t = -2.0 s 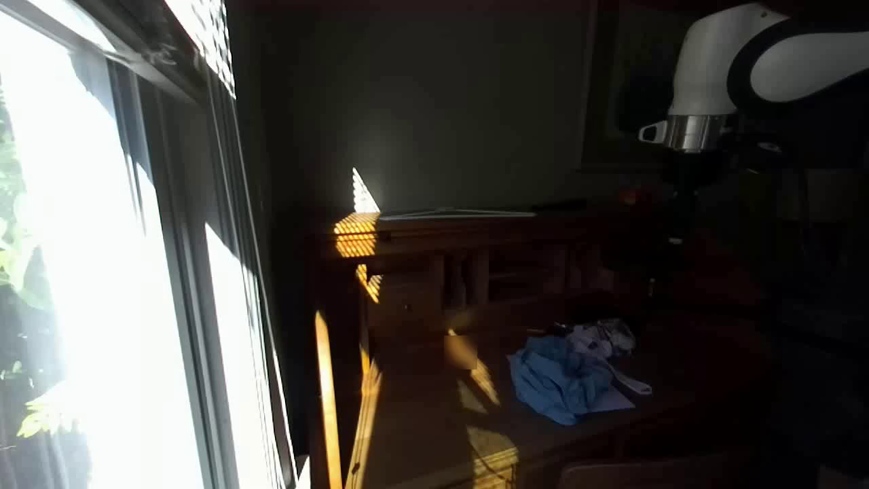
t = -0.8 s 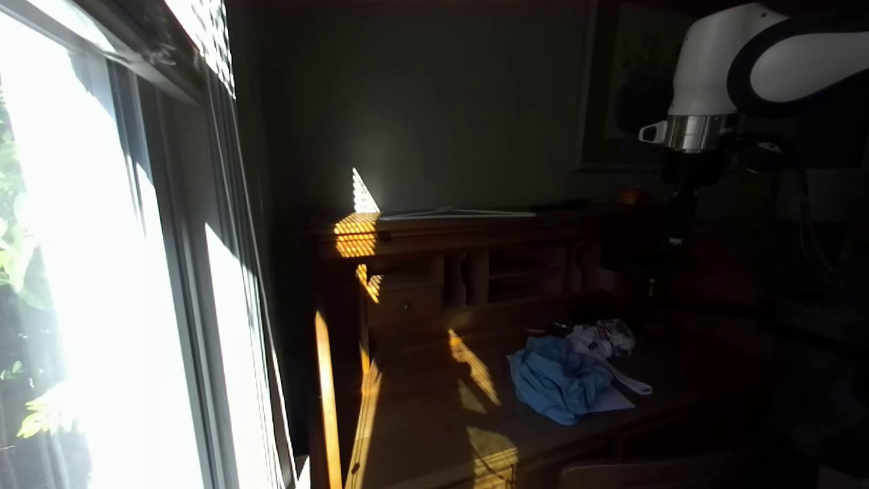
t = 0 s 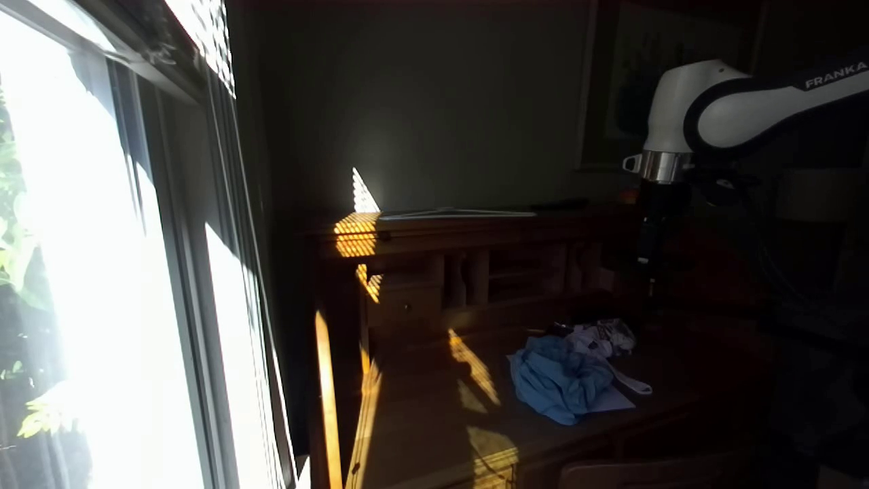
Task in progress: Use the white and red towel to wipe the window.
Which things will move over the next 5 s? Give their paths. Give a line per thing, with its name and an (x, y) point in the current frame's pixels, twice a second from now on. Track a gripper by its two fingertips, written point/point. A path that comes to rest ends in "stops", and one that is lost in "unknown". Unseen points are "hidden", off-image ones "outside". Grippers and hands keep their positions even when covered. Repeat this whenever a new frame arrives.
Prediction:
gripper: (650, 257)/(640, 272) (640, 279)/(616, 290) (628, 297)/(593, 300) (622, 310)/(584, 305) (620, 314)/(582, 307) (619, 314)/(581, 307) (616, 315)/(579, 306) (610, 322)/(576, 312) (613, 324)/(580, 315) stops

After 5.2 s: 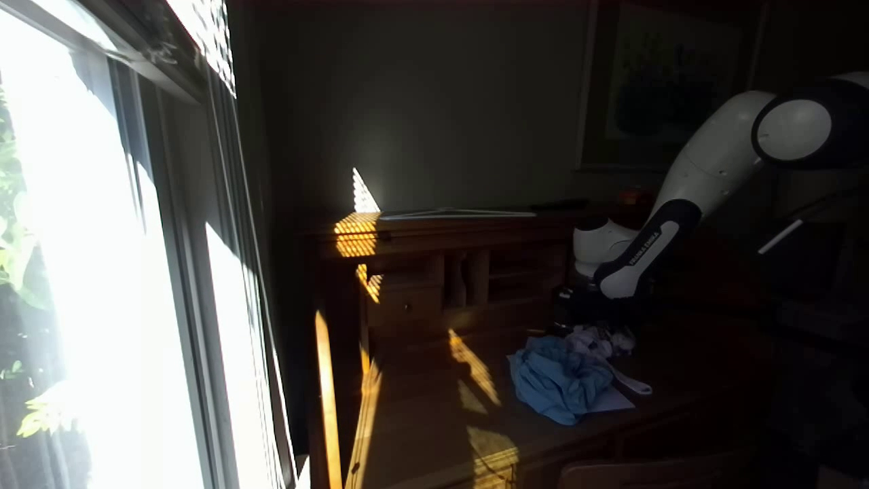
white and red towel: (602, 345) (602, 345) (602, 345) (602, 346) (602, 347) (598, 345) (591, 340) (584, 334) (576, 328) (566, 322) (561, 321)
gripper: (610, 330)/(582, 317) (611, 340)/(583, 326) (609, 341)/(581, 327) (599, 343)/(580, 333) (589, 344)/(585, 341) (586, 341)/(584, 339) (574, 324)/(571, 323) (576, 314)/(573, 313) (580, 296)/(577, 295) (565, 288)/(562, 287) (556, 284)/(553, 284)

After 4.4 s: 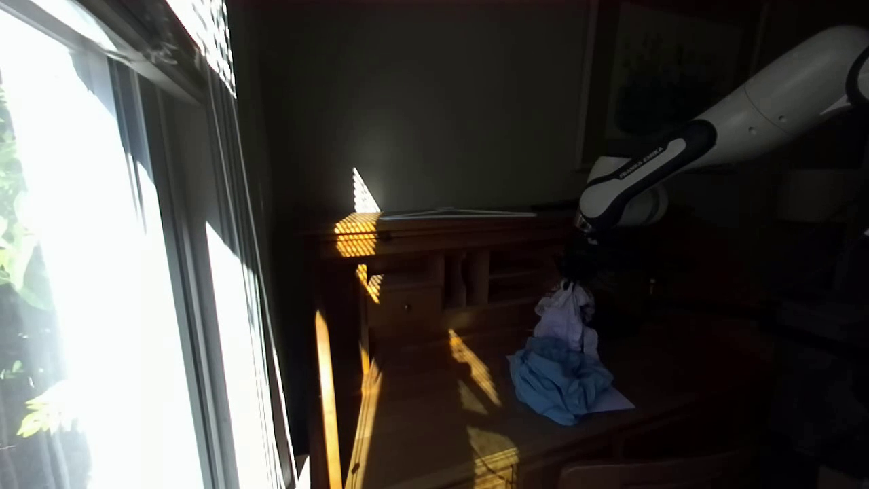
white and red towel: (568, 322) (562, 321) (557, 320) (534, 308) (504, 292) (486, 293) (461, 301) (448, 305) (423, 326) (393, 359) (342, 383)
gripper: (568, 288)/(565, 288) (557, 284)/(554, 284) (556, 285)/(554, 285) (539, 270)/(536, 270) (505, 237)/(504, 237) (487, 233)/(486, 233) (465, 237)/(466, 237) (458, 236)/(460, 237) (431, 252)/(433, 253) (412, 261)/(416, 262) (369, 279)/(376, 281)

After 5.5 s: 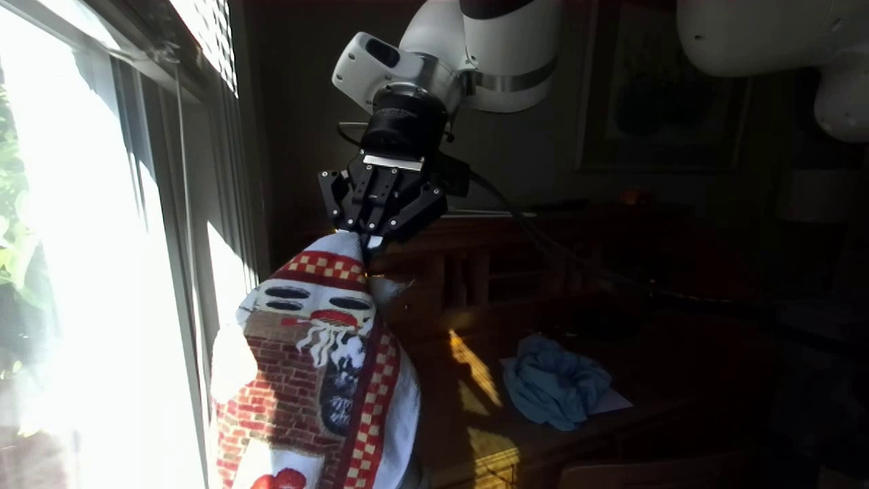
white and red towel: (316, 384) (381, 372) (389, 356) (351, 362) (307, 369) (267, 373) (253, 378) (245, 383) (238, 388) (221, 387) (208, 386)
gripper: (345, 274)/(353, 276) (398, 258)/(406, 259) (412, 228)/(422, 227) (380, 237)/(391, 236) (301, 253)/(310, 254) (299, 256)/(309, 257) (241, 263)/(250, 265) (253, 247)/(262, 249) (250, 304)/(256, 309) (210, 297)/(213, 304) (127, 273)/(128, 281)

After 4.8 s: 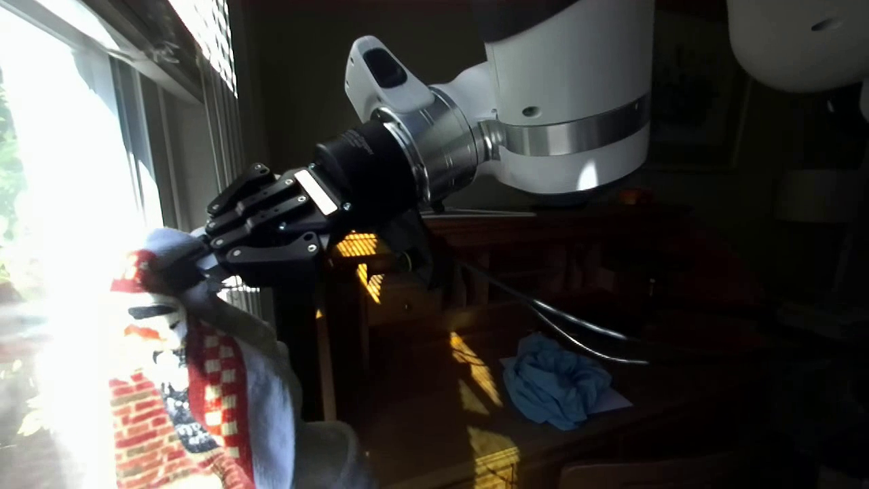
white and red towel: (210, 386) (204, 386) (192, 389) (162, 394) (168, 392) (201, 386) (217, 392) (188, 448) (160, 480) (190, 453) (210, 441)
gripper: (157, 277)/(159, 285) (125, 274)/(126, 282) (112, 288)/(117, 296) (79, 317)/(88, 326) (86, 312)/(92, 320) (142, 282)/(144, 289) (166, 286)/(168, 293) (141, 414)/(145, 421) outside (161, 423)/(163, 429) (195, 375)/(195, 381)

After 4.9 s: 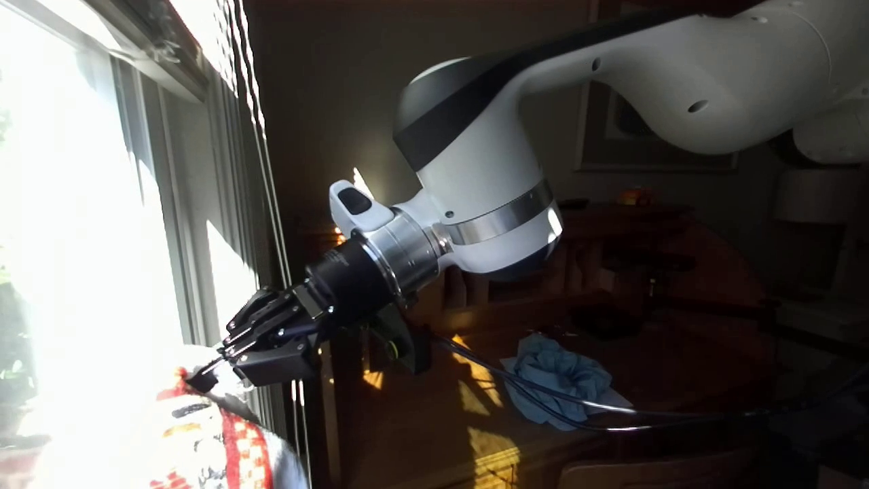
white and red towel: (213, 437) (202, 449) hidden hidden hidden (210, 465) (208, 475) hidden hidden hidden (210, 482)
gripper: (184, 389)/(185, 394) (177, 397)/(177, 403) outside outside outside (196, 459)/(196, 464) (189, 478)/(190, 484) outside outside outside outside

